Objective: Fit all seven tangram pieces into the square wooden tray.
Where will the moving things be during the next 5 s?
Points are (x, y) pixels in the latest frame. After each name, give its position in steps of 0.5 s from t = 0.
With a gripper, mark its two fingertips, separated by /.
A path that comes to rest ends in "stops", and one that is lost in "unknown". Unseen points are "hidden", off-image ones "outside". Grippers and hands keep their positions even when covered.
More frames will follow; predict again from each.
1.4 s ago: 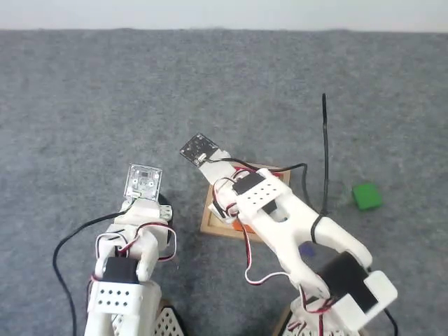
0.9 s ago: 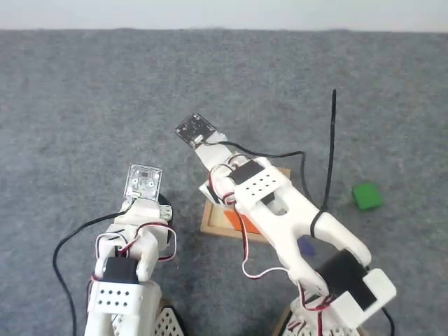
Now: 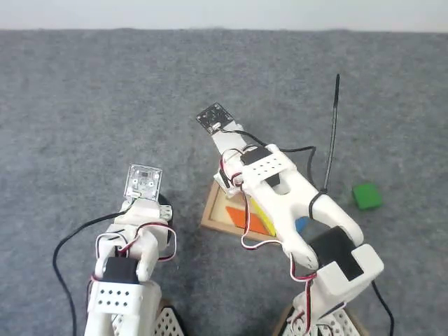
right gripper: (239, 188)/(246, 184) (234, 195)/(240, 191) (228, 202)/(234, 197) (225, 207)/(231, 202) (228, 204)/(234, 199) (234, 193)/(241, 190) (237, 186)/(244, 187) (235, 185)/(241, 183) (235, 191)/(240, 186) (240, 206)/(245, 200) (240, 207)/(245, 202)

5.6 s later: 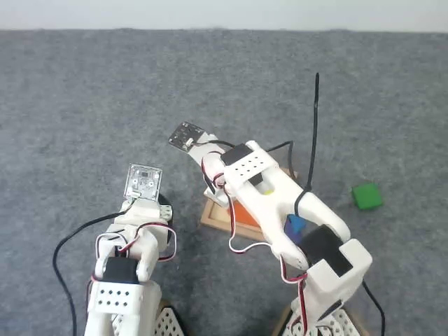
right gripper: (232, 197)/(237, 191) (235, 194)/(240, 188) (238, 190)/(244, 186) (235, 193)/(240, 188) (235, 199)/(241, 194) (242, 209)/(247, 204) (237, 202)/(243, 197) (237, 200)/(243, 196) (234, 192)/(240, 187) (237, 198)/(242, 194) (242, 206)/(248, 201)

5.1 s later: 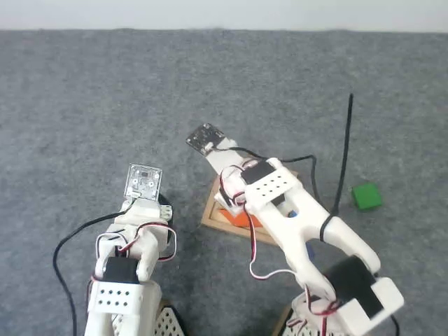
orange parallelogram piece: (243, 218) (245, 218) (246, 218) (248, 220) (247, 218) (249, 218) (251, 219) stops
right gripper: (242, 203)/(248, 198) (227, 202)/(233, 197) (236, 204)/(242, 200) (245, 202)/(251, 197) (237, 196)/(242, 191) (233, 207)/(238, 202) (234, 212)/(240, 207) (234, 201)/(239, 196) (233, 206)/(239, 201) (234, 203)/(240, 198) (235, 200)/(241, 195)

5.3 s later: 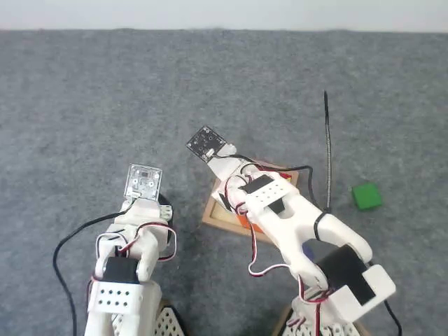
green square piece: (367, 196) (367, 196) (367, 196) hidden hidden hidden hidden hidden (368, 195) (345, 185) (269, 175)
right gripper: (236, 198)/(242, 193) (243, 198)/(248, 193) (249, 197)/(255, 192) (313, 191)/(322, 188) (359, 202)/(373, 200) (362, 205)/(382, 200) (355, 203)/(381, 195) (351, 201)/(380, 191) (354, 199)/(379, 190) (331, 187)/(356, 178) (257, 180)/(280, 169)

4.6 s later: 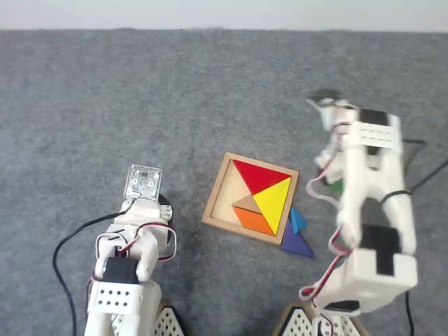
green square piece: (339, 182) (252, 174) (238, 184) (238, 186) (233, 190) stops
right gripper: (326, 184)/(350, 176) (240, 179)/(262, 167) (225, 190)/(249, 177) (225, 192)/(249, 179) (220, 195)/(244, 183) (221, 191)/(244, 178) (235, 186)/(253, 175) (237, 191)/(249, 183) (238, 194)/(247, 188) (232, 187)/(240, 181) (229, 185)/(236, 179)

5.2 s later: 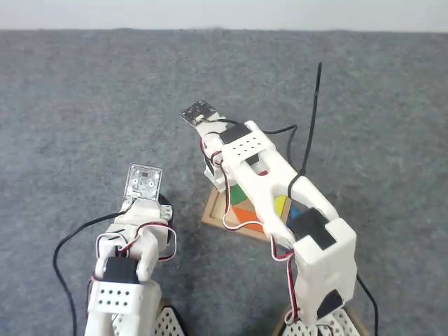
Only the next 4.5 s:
small blue triangle piece: (297, 220) hidden hidden hidden hidden (302, 224) (303, 225) hidden hidden (309, 218)
right gripper: (229, 186)/(237, 181) (250, 201)/(260, 193) (271, 215)/(284, 205) (292, 230)/(308, 217) (292, 228)/(310, 215) (287, 191)/(307, 178) (293, 218)/(311, 202) (300, 228)/(314, 212) (303, 230)/(316, 215) (303, 226)/(316, 212)

